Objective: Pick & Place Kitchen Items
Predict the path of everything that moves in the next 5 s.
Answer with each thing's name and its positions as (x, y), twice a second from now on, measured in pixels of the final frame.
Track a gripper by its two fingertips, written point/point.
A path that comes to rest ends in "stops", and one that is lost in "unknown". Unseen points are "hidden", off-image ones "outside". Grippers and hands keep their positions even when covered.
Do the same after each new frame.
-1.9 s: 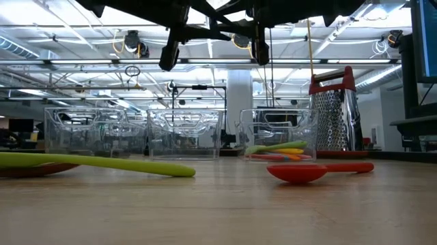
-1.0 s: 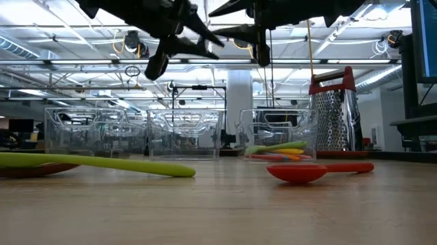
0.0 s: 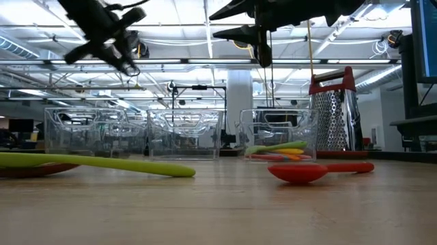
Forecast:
dark-handled knife: (127, 63) (108, 90) (96, 113) (93, 118) (89, 122) (86, 129) (85, 136) (89, 148) stops
robot's left gripper: (133, 74)/(137, 71) (100, 97)/(105, 96) (93, 119)/(98, 119) (86, 123)/(91, 123) (82, 126)/(86, 127) (78, 134)/(82, 135) (75, 139)/(80, 141) (71, 138)/(84, 142) (77, 126)/(91, 127) (94, 94)/(106, 89) (141, 31)/(144, 15)
robot's right gripper: (213, 20)/(216, 34) (213, 21)/(216, 33) (214, 18)/(216, 30) (214, 19)/(216, 32) (214, 19)/(216, 31) (214, 19)/(216, 32) (214, 19)/(216, 32) (214, 19)/(216, 32) (214, 19)/(216, 32) (214, 19)/(216, 31) (216, 13)/(216, 25)

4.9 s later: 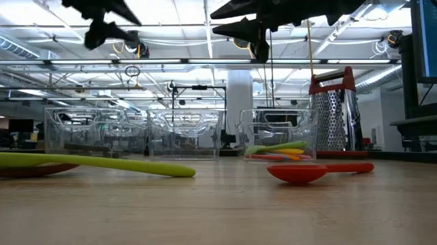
red spoon: (318, 171) (318, 171) (318, 171) (318, 171) (318, 171) (319, 171) (322, 170) (325, 141) (317, 59) (277, 1) (219, 3)
robot's left gripper: (135, 43)/(140, 29) (143, 18)/outside (136, 19)/outside (128, 40)/(122, 20) (122, 49)/(117, 31) stops
robot's right gripper: (215, 18)/(216, 30) outside/(240, 11) (303, 21)/(289, 32) (343, 90)/(323, 95) (350, 121)/(317, 122) (349, 160)/(313, 156) (353, 188)/(326, 183) (343, 175)/(339, 175) (279, 5)/(276, 10) outside outside

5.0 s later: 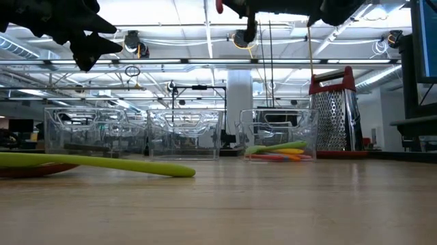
red spoon: (219, 3) (213, 16) (191, 40) (192, 88) (194, 110) (194, 124) (192, 126) (190, 130) (186, 141) (182, 152) (182, 152)
robot's left gripper: (123, 49)/(117, 32) (126, 53)/(122, 36) stops
robot's right gripper: outside (212, 13)/(212, 15) (192, 37)/(193, 38) (191, 85)/(192, 86) (190, 108)/(192, 109) (188, 117)/(190, 118) (187, 121)/(189, 121) (188, 129)/(189, 130) (186, 130)/(189, 131) (182, 126)/(187, 128) (172, 99)/(172, 100)

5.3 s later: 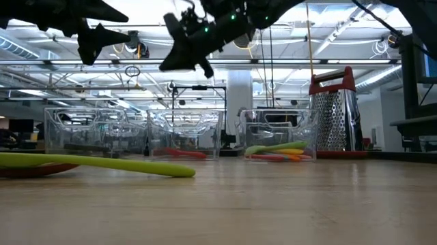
robot's left gripper: (132, 38)/(129, 20) (124, 36)/(119, 14) (117, 79)/(119, 57) (118, 72)/(141, 50) (109, 95)/(145, 78) (96, 143)/(133, 128) (92, 151)/(130, 139) (122, 134)/(154, 122) (93, 130)/(133, 118) (85, 135)/(125, 124) (55, 110)/(105, 96)
robot's right gripper: (164, 69)/(164, 69) (176, 48)/(176, 48) (191, 40)/(191, 40) (241, 31)/(241, 31) (274, 21)/(274, 21) (282, 10)/(282, 10) stops

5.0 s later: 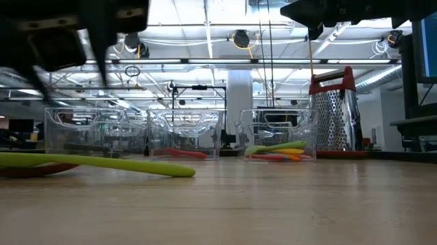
robot's left gripper: (55, 110)/(105, 96) (169, 61)/(195, 36) (192, 65)/(207, 47) (183, 93)/(192, 81) (108, 76)/(139, 82) (110, 113)/(137, 116) (93, 130)/(123, 134) (72, 137)/(104, 141) (55, 164)/(90, 166) (41, 172)/(79, 174) (43, 174)/(81, 175)
robot's right gripper: (282, 12)/(282, 12) (282, 12)/(282, 12) (282, 12)/(282, 12) (281, 13)/(281, 13) (284, 8)/(284, 8) (291, 4)/(291, 4) (291, 6)/(291, 6) (292, 10)/(292, 10) (292, 14)/(292, 14) stops

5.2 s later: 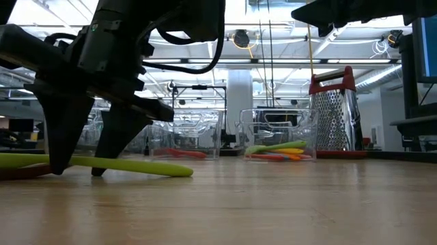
large green spoon: (90, 163) (90, 163) (87, 164) (82, 164) (79, 165) (76, 166) (92, 121) (168, 56) (214, 49) (202, 77) (182, 103)
brown wooden spoon: (29, 171) (29, 171) (29, 171) (30, 170) (32, 169) (35, 168) (40, 167) stops
robot's left gripper: (41, 174)/(81, 176) (45, 174)/(86, 176) (26, 171)/(71, 174) (36, 170)/(52, 172) (39, 170)/(49, 171) (43, 171)/(48, 171) (56, 128)/(60, 129) (169, 62)/(171, 61) (216, 45)/(218, 44) (198, 74)/(199, 74) (179, 109)/(180, 109)

